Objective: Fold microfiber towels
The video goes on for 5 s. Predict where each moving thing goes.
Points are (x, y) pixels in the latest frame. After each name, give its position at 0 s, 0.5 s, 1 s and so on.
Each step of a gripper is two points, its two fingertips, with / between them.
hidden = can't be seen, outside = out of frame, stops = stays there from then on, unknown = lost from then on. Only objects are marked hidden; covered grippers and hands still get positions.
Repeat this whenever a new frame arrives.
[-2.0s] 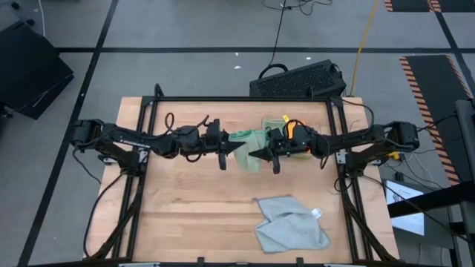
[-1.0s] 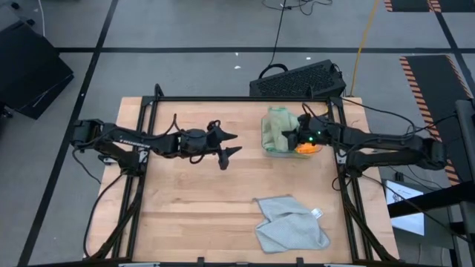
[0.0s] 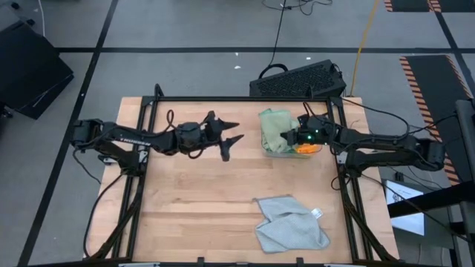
green microfiber towel: (278, 131) (279, 131) (280, 130) (280, 130) (279, 131) (278, 132) (276, 133) (275, 133) (273, 133) (271, 134) (269, 135)
orange microfiber towel: (305, 139) (305, 139) (305, 139) (305, 139) (305, 139) (303, 139) (301, 139) (301, 140) (299, 140) (298, 141) (295, 141)
clear plastic container: (292, 138) (292, 138) (292, 138) (292, 138) (291, 138) (290, 138) (288, 139) (287, 139) (286, 139) (284, 139) (282, 140)
robot's left gripper: (240, 125)/(244, 136) (238, 116)/(242, 126) (235, 122)/(239, 131) (233, 128)/(237, 137) (235, 136)/(238, 145) (233, 132)/(237, 142) (234, 135)/(238, 145) (236, 129)/(240, 139) (235, 129)/(239, 139) (235, 128)/(239, 138) (241, 114)/(245, 123)
robot's right gripper: (280, 134)/(281, 134) (282, 134)/(287, 133) (286, 128)/(292, 123) (293, 125)/(299, 120) (293, 132)/(293, 132) (280, 142)/(280, 142) (287, 143)/(287, 142) (280, 142)/(280, 142) (270, 148)/(270, 148) (282, 133)/(282, 133) (277, 129)/(277, 129)

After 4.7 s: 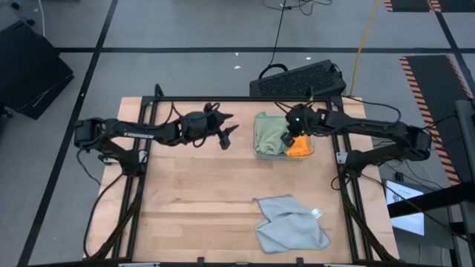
gray microfiber towel: (289, 225) (289, 225) (289, 225) (289, 225) (289, 225) (289, 225) (289, 225) (289, 225) (289, 225) (286, 224) (276, 218)
robot's left gripper: (234, 117)/(238, 127) (247, 114)/(251, 123) (252, 113)/(255, 122) (249, 113)/(253, 121) (250, 116)/(253, 125) (248, 117)/(251, 127) (254, 149)/(254, 160) (255, 187)/(255, 199) (256, 196)/(255, 207) (257, 194)/(257, 194) (248, 190)/(248, 191)
robot's right gripper: (287, 127)/(287, 127) (272, 131)/(272, 131) (271, 134)/(271, 134) (273, 128)/(273, 128) (264, 128)/(264, 128) (265, 129)/(265, 129) (275, 142)/(275, 141) (279, 163)/(279, 162) (281, 175)/(281, 174) (279, 178)/(280, 172) (279, 186)/(279, 179)

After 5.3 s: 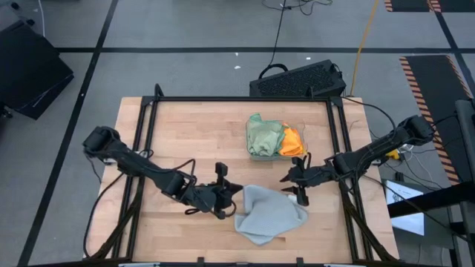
gray microfiber towel: (267, 214) (252, 205) (237, 197) (225, 190) (224, 193) (223, 195) (224, 196) (226, 196) stops
robot's left gripper: (243, 188)/(243, 188) (238, 183)/(238, 183) (223, 170)/(223, 170) (206, 166)/(206, 167) (202, 197)/(202, 197) (192, 211)/(192, 211) (188, 204)/(189, 207) (206, 177)/(211, 190) (232, 170)/(234, 181) (239, 167)/(239, 175) (243, 166)/(242, 174)
robot's right gripper: (281, 190)/(281, 182) (280, 195)/(278, 183) (272, 204)/(270, 195) (259, 192)/(259, 191) (253, 192)/(254, 186) (250, 189)/(252, 184) (247, 187)/(247, 187) (251, 181)/(251, 181) stops

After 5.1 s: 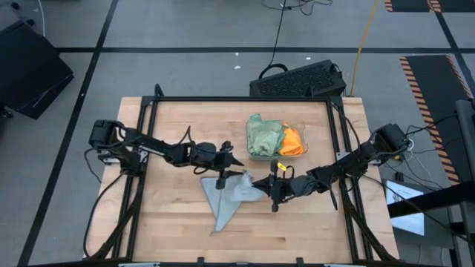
gray microfiber towel: (229, 196) (229, 196) (233, 196) (237, 197) (238, 200) stops
robot's left gripper: (243, 167)/(242, 174) (243, 173)/(243, 173) (232, 178)/(232, 178) (232, 183)/(233, 188) (231, 196)/(231, 202) (234, 206)/(233, 207) (236, 209)/(236, 209) (235, 213)/(235, 213) stops
robot's right gripper: (252, 184)/(252, 184) (252, 184)/(252, 184) (253, 186)/(253, 185) (263, 202)/(263, 201) (273, 209)/(272, 206) (264, 192)/(265, 184) (257, 189)/(258, 180) (257, 190)/(257, 183) (255, 188)/(255, 184) (253, 189)/(253, 184) (256, 194)/(256, 194)

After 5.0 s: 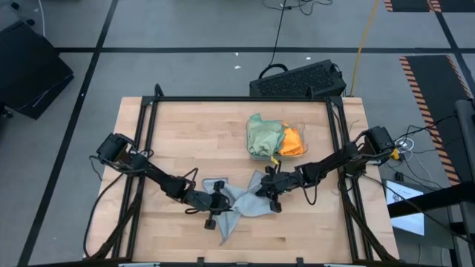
gray microfiber towel: (239, 202) (240, 202) (239, 201) (239, 201) (238, 201) (235, 194) (232, 186) (230, 189) (230, 199) (230, 209) (231, 210)
robot's left gripper: (233, 211)/(233, 211) (233, 201)/(233, 204) (225, 217)/(224, 227) (217, 230)/(216, 240) (224, 234)/(222, 248) (229, 232)/(228, 236) (209, 198)/(209, 198) (158, 117)/(158, 117) (177, 177)/(177, 178) (185, 221)/(185, 221) (190, 218)/(190, 218)
robot's right gripper: (256, 194)/(256, 194) (261, 193)/(261, 193) (275, 182)/(275, 182) (276, 174)/(276, 174) (276, 174)/(276, 174) (276, 175)/(276, 175) (268, 172)/(268, 172) (269, 128)/(269, 128) (264, 163)/(264, 163) (265, 206)/(265, 206) (263, 210)/(263, 210)

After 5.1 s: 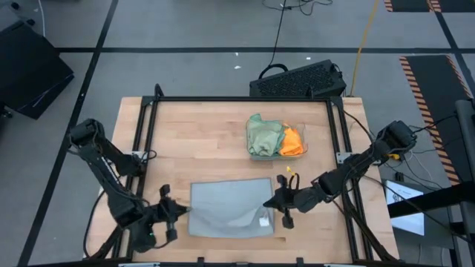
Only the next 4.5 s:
robot's left gripper: (192, 210)/(192, 210) (192, 194)/(192, 194) (192, 184)/(192, 184) (192, 182)/(193, 183) (192, 180)/(194, 183) (201, 197)/(204, 204) (208, 210)/(211, 220) (229, 209)/(231, 223) (263, 214)/(264, 228) (273, 217)/(274, 230)
robot's right gripper: (264, 206)/(264, 206) (267, 187)/(267, 187) (267, 181)/(267, 181) (269, 177)/(269, 177) (268, 178)/(270, 173) (269, 203)/(269, 196) (268, 212)/(267, 205) (268, 209)/(267, 202) (281, 201)/(280, 194) (290, 200)/(289, 193)

